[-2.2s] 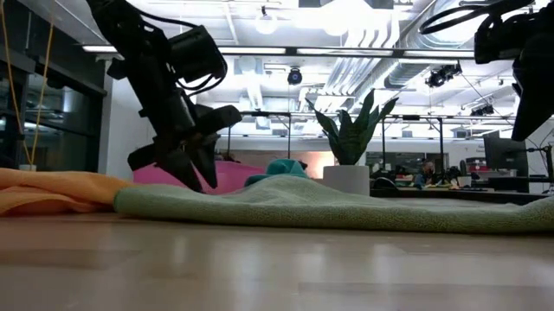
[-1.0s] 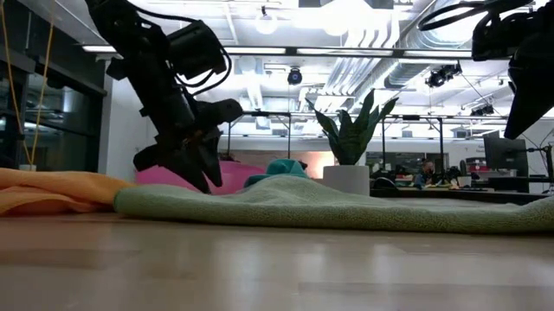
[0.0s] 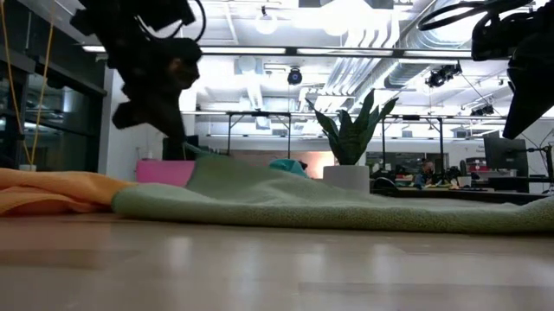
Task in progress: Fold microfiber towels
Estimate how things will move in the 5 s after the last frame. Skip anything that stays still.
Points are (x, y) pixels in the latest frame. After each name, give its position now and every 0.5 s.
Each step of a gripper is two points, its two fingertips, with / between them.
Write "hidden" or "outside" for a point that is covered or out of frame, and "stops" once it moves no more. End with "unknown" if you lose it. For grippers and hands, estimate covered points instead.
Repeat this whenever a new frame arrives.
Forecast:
green microfiber towel: (316, 201) (304, 199) (308, 203) (322, 208) (322, 208) (322, 208) (322, 208) (342, 208) (361, 208) (381, 207) (433, 198)
teal microfiber towel: (316, 187) (316, 187) (316, 187) (316, 187) (316, 187) (316, 187) (316, 187) (322, 187) (329, 187) (335, 187) (346, 187)
robot's left gripper: (182, 125)/(182, 125) (177, 99)/(177, 99) (175, 129)/(175, 129) (181, 154)/(181, 154) (184, 148)/(189, 145) (216, 53)/(220, 31) outside outside outside outside outside
robot's right gripper: (506, 136)/(508, 136) (506, 136)/(508, 136) (506, 136)/(508, 136) (507, 137)/(510, 137) (507, 137)/(510, 137) (552, 170)/outside (500, 195)/(536, 212) (489, 208)/(526, 219) (476, 216)/(511, 222) (531, 200)/(532, 200) (530, 149)/(531, 149)

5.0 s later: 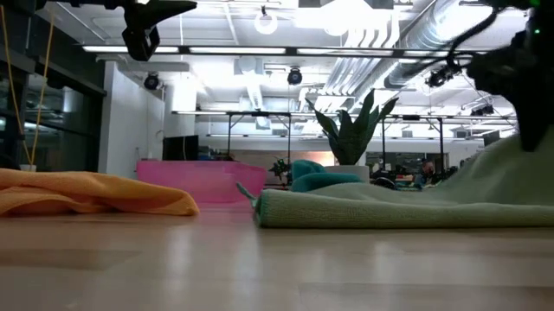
green microfiber towel: (433, 198) (433, 173) (392, 177) (386, 182) (379, 186) (374, 197) (370, 205) (370, 205) (384, 201) (407, 194) (430, 187)
teal microfiber towel: (346, 187) (346, 187) (346, 187) (346, 187) (346, 187) (346, 187) (346, 187) (346, 187) (349, 188) (354, 189) (359, 190)
robot's right gripper: (530, 149)/(531, 149) (418, 118)/(418, 118) (353, 114)/(353, 114) (323, 131)/(323, 131) (321, 133)/(322, 134) (311, 125)/(321, 137) (297, 69)/(317, 102) (429, 138)/(458, 160) (414, 192)/(451, 217) (441, 199)/(445, 202) (485, 144)/(485, 144)

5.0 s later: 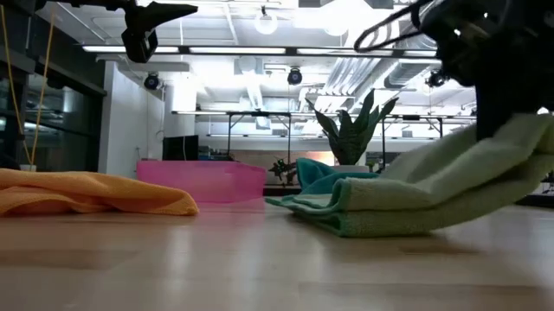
green microfiber towel: (430, 187) (413, 186) (395, 185) (346, 183) (326, 185) (319, 188) (319, 189) (316, 192) (312, 197) stops
robot's left gripper: outside outside outside outside outside outside outside outside (198, 1)/outside (200, 8)/outside (218, 96)/(233, 77)
robot's right gripper: (485, 144)/(485, 144) (440, 138)/(440, 138) (382, 142)/(382, 142) (336, 132)/(336, 132) (304, 144)/(312, 151) (276, 123)/(300, 147) (321, 92)/(334, 110) (324, 156)/(324, 157) (301, 196)/(301, 196) (366, 103)/(366, 103) (422, 97)/(422, 97)

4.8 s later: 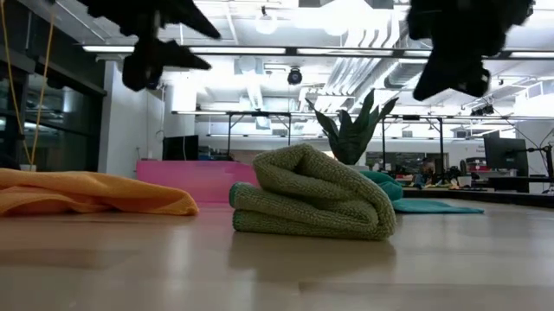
green microfiber towel: (313, 195) (313, 195) (313, 195) (320, 195) (329, 193) (307, 179) (264, 157) (221, 135) (209, 133) (216, 149) (212, 167)
robot's left gripper: (213, 52)/(221, 25) (255, 133)/(275, 111) (250, 162)/(285, 137) (265, 201)/(306, 171) (294, 182)/(298, 178) (276, 55)/(276, 55) (226, 39)/(226, 39) (211, 88)/(211, 88) (215, 105)/(215, 105) (224, 124)/(224, 124) (219, 139)/(220, 139)
robot's right gripper: (415, 98)/(415, 98) (426, 98)/(426, 98) (430, 100)/(430, 100) (426, 100)/(426, 100) (424, 100)/(424, 100) (420, 101)/(420, 101) (418, 100)/(418, 100) stops

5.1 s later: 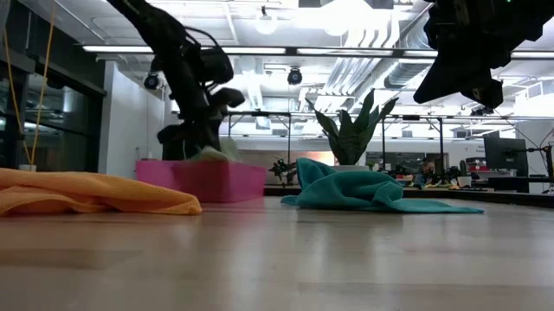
green microfiber towel: (210, 171) (217, 173) (218, 176) (214, 180) stops
robot's left gripper: (217, 146)/(217, 146) (229, 144)/(230, 144) (225, 147)/(233, 142) (220, 129)/(232, 121) (222, 148)/(222, 148) (205, 161)/(205, 161) (231, 73)/(231, 73) outside outside outside outside
robot's right gripper: (415, 99)/(415, 100) (415, 99)/(415, 99) (415, 99)/(415, 99) (414, 99)/(414, 99) (414, 99)/(414, 99) (414, 99)/(414, 99) (402, 82)/(402, 82) (384, 48)/(384, 48) (383, 47)/(383, 47) (436, 44)/(432, 58) outside

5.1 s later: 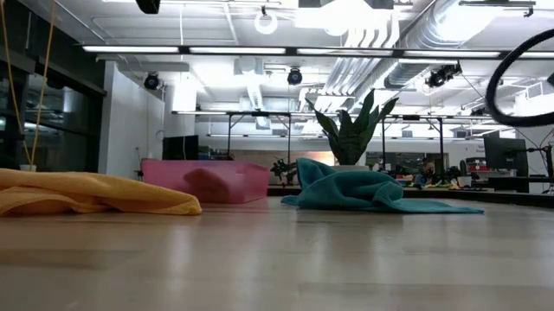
yellow microfiber towel: hidden hidden hidden hidden (501, 216) (448, 180) (388, 175) (387, 175) (388, 175) (390, 175) (374, 170)
robot's left gripper: outside outside outside outside outside outside (191, 55)/(189, 45) (208, 167)/(213, 142) (219, 193)/(220, 172) (220, 184)/(220, 182) (209, 193)/(217, 170)
robot's right gripper: outside outside outside outside outside (403, 119)/(403, 119) (358, 115)/(358, 116) (357, 116)/(357, 116) (356, 116)/(356, 116) (352, 117)/(352, 117) (333, 102)/(333, 102)

